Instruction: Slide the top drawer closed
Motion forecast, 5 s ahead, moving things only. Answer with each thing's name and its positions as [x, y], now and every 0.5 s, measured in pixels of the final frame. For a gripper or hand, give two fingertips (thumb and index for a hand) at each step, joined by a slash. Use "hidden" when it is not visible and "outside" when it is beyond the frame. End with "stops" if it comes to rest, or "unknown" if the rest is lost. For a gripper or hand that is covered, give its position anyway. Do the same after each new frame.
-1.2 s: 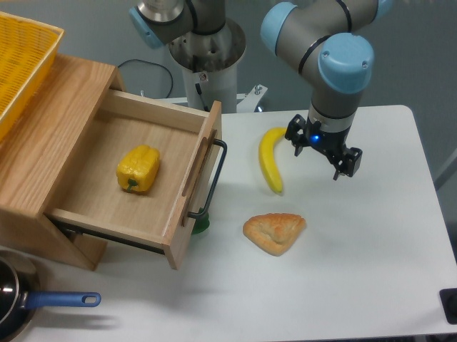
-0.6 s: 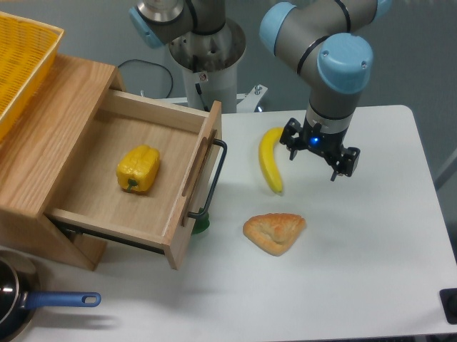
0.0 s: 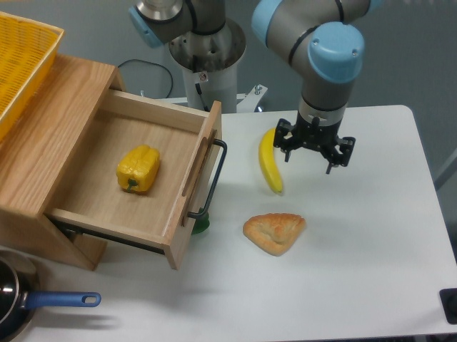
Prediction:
wooden top drawer with black handle: [136, 177] [136, 177] [136, 177] [136, 177] [135, 177] [131, 176] [122, 173] [110, 170] [100, 168] [93, 165] [87, 163]
yellow bell pepper: [138, 169] [138, 169] [138, 169] [138, 169] [137, 169] [132, 167] [116, 163] [98, 159] [86, 156] hidden hidden
gripper: [330, 169]/[288, 156] [296, 171]/[281, 168] [280, 175]/[272, 174] [258, 180]/[250, 178] [240, 180]/[232, 179] [223, 180]/[215, 179] [207, 181]/[199, 180] [183, 181]/[176, 179] [157, 178]/[150, 177] [137, 166]/[130, 164] [128, 166]/[121, 164]

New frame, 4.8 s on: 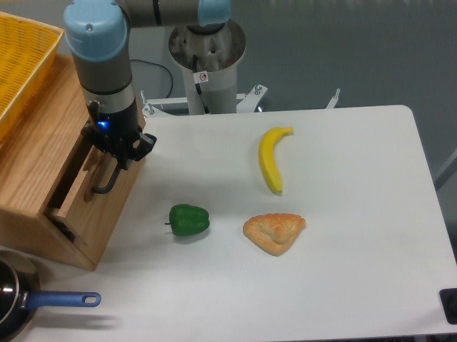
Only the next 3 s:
wooden top drawer with black handle: [88, 164] [85, 162] [81, 161] stops
human hand: outside outside outside outside outside [56, 273]/[74, 262] [74, 207]/[81, 178]
gripper: [129, 166]/[121, 164] [125, 168]/[117, 166] [115, 169]/[107, 166] [112, 170]/[103, 167] [203, 185]/[160, 180] [322, 167]/[276, 163] [400, 162]/[355, 150]

